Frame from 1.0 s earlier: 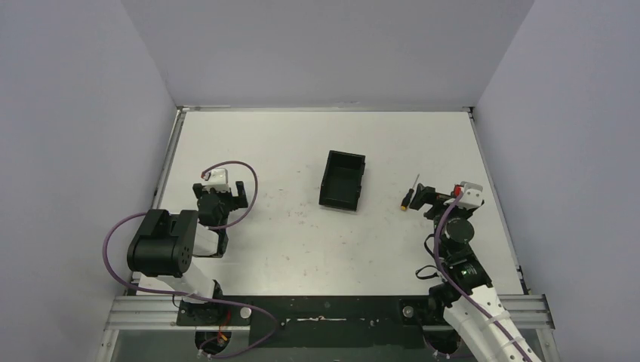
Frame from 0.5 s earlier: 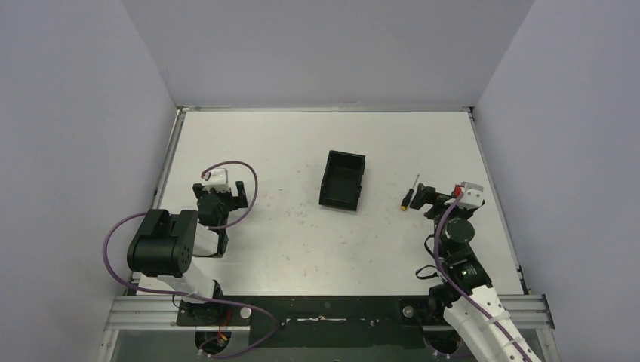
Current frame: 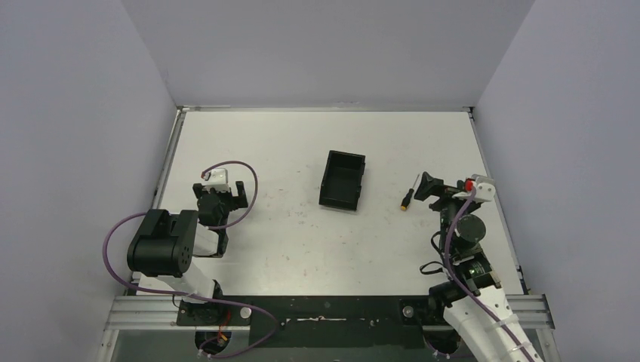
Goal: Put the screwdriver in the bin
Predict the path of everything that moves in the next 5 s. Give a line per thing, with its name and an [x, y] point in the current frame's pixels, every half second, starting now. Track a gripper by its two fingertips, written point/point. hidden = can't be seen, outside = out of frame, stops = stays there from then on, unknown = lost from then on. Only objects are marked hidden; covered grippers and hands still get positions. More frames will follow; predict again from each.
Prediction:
screwdriver with black and orange handle: [410, 194] [410, 194] [410, 194] [410, 194] [410, 194] [410, 195] [416, 178] [420, 168] [402, 157] [363, 148] [343, 158]
right gripper: [417, 197]/[433, 208] [416, 151]/[435, 161] [404, 150]/[429, 157] [399, 186]/[428, 195] [405, 196]/[413, 198] [406, 196]/[413, 197] [412, 180]/[419, 181] [416, 169]/[423, 171] [398, 158]/[405, 159] [359, 149]/[366, 151] [339, 158]/[347, 159]

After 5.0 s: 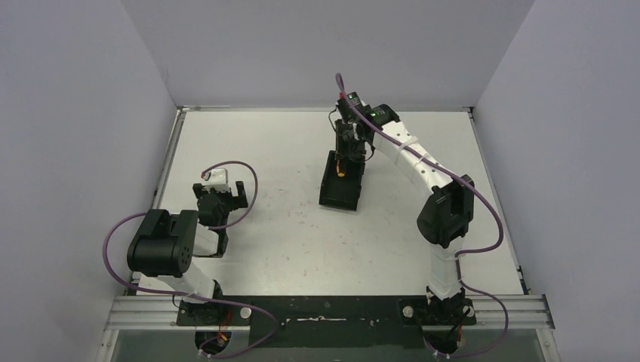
screwdriver with black and orange handle: [342, 159] [341, 187] [340, 186] [346, 183] stops
right gripper: [338, 159]/[346, 160] [337, 186]/[345, 186] [336, 185]/[344, 185] [332, 182]/[356, 183] [331, 171]/[359, 173] [348, 163]/[381, 165] [384, 184]/[431, 187] [405, 199]/[450, 214] [406, 202]/[450, 217] [416, 208]/[457, 224] [414, 204]/[456, 213]

